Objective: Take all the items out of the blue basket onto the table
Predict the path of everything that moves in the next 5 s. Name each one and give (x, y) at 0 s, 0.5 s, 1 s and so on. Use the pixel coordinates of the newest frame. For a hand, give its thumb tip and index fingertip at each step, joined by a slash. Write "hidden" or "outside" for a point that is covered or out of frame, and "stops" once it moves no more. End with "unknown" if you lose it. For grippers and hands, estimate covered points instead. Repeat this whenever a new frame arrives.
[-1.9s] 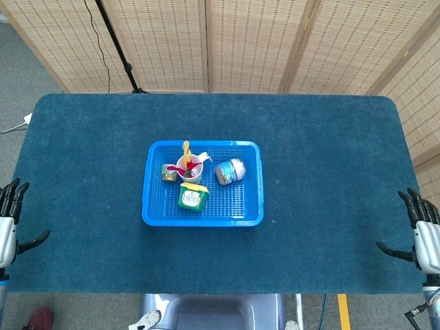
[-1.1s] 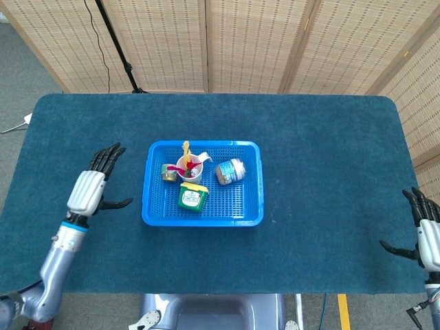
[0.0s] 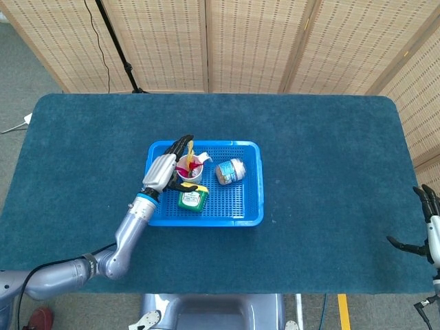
pink feather shuttlecock: (190, 165) (191, 168) (186, 170) (169, 158) (118, 136) (103, 137) (125, 146) (133, 148) stops
pale blue cup with handle: (191, 168) (191, 169) (188, 177) stops
left robot hand: (197, 187)/(192, 138) (199, 172)/(205, 154) (193, 171)/(198, 164) (174, 159)/(176, 155) (122, 138)/(122, 134) (103, 144)/(104, 132) (122, 168)/(122, 128) (142, 191)/(153, 150) (167, 193)/(179, 164) (182, 191)/(191, 174) (184, 187)/(190, 179)
right robot hand: (387, 237)/(413, 187) (385, 238)/(411, 188) (384, 238)/(409, 188) (384, 238)/(408, 189) (380, 240)/(402, 190) (375, 241)/(394, 192) (375, 242)/(396, 192) (376, 241)/(397, 191) (379, 240)/(401, 191) (381, 239)/(404, 190) (382, 239)/(405, 189)

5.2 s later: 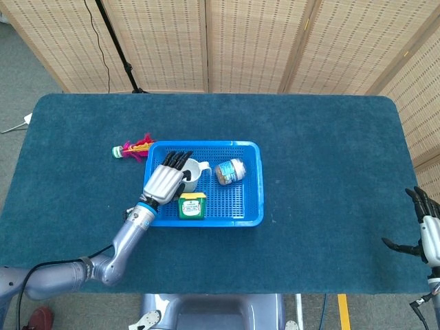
pale blue cup with handle: (189, 175) (189, 175) (154, 158) (107, 159) (53, 196) (56, 221) stops
left robot hand: (184, 186)/(189, 179) (177, 178)/(183, 175) (139, 153)/(146, 150) (94, 153)/(101, 151) (97, 173)/(91, 133) (101, 182)/(97, 138) (142, 205)/(156, 157) (166, 209)/(188, 163) (172, 210)/(197, 166) (179, 211)/(203, 168) (184, 201)/(208, 158)
right robot hand: (382, 239)/(406, 189) (382, 239)/(406, 189) (382, 239)/(404, 190) (377, 241)/(398, 191) (375, 242)/(395, 192) (376, 242)/(397, 192) (377, 241)/(399, 192) (384, 236)/(408, 188) (386, 235)/(411, 186) stops

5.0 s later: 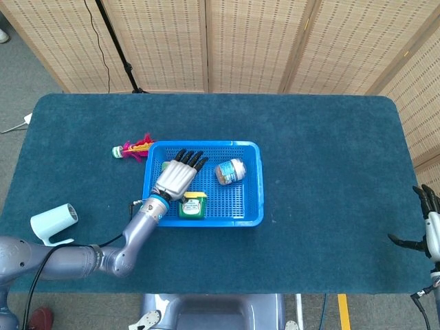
green box with yellow lid: (192, 205) (196, 188) (196, 188) (196, 188) (198, 186) (202, 184) (155, 165) (116, 171) (102, 193) (99, 201) (100, 201)
left robot hand: (184, 201)/(208, 158) (195, 177)/(214, 134) (180, 197)/(206, 156) (176, 202)/(203, 165) (183, 200)/(206, 168) (191, 196)/(210, 171) (148, 180)/(158, 150) (111, 182)/(114, 143) (98, 195)/(94, 146) (70, 204)/(55, 152) (54, 211)/(32, 157)
right robot hand: (388, 234)/(413, 187) (389, 234)/(414, 187) (389, 234)/(414, 187) (388, 234)/(414, 187) (388, 234)/(414, 187) (388, 234)/(414, 187) (385, 236)/(410, 188) (382, 234)/(403, 185) (379, 230)/(395, 179) (322, 201)/(318, 151) (258, 192)/(238, 146)

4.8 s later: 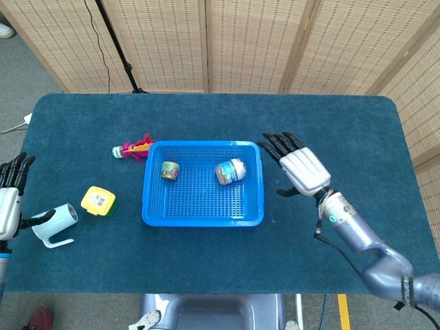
clear jar with blue label: (230, 171) (230, 171) (231, 172) (231, 174) (230, 172) (235, 151) (321, 157) (323, 180) (315, 184) stops
left robot hand: (55, 211)/(34, 157) (52, 210)/(28, 155) (53, 210)/(31, 155) (55, 210)/(34, 156) (57, 211)/(37, 157) (62, 213)/(45, 159) (79, 213)/(70, 161) (91, 211)/(86, 159) (125, 202)/(132, 154) (159, 197)/(176, 154) (175, 199)/(192, 161)
right robot hand: (277, 191)/(258, 143) (230, 192)/(206, 150) (228, 198)/(203, 161) (229, 192)/(212, 165) (229, 184)/(215, 162) (233, 165)/(219, 137) (315, 172)/(310, 142) (323, 195)/(316, 154) (332, 205)/(326, 156) (357, 225)/(361, 174) (365, 229)/(375, 179)

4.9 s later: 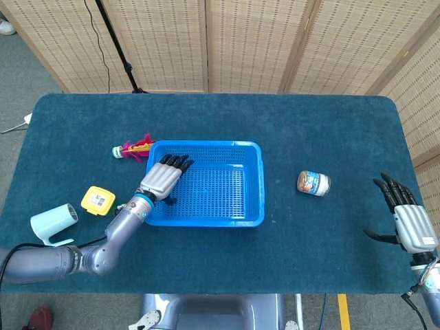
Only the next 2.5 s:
small jar with green label: hidden hidden (173, 172) (176, 174) (175, 167) (166, 154)
left robot hand: (176, 200)/(193, 162) (173, 197)/(189, 159) (173, 193)/(188, 158) (178, 187)/(189, 162) (177, 178)/(184, 159) (167, 167)/(175, 146)
right robot hand: (364, 230)/(373, 180) (368, 226)/(381, 175) (371, 222)/(386, 172) stops

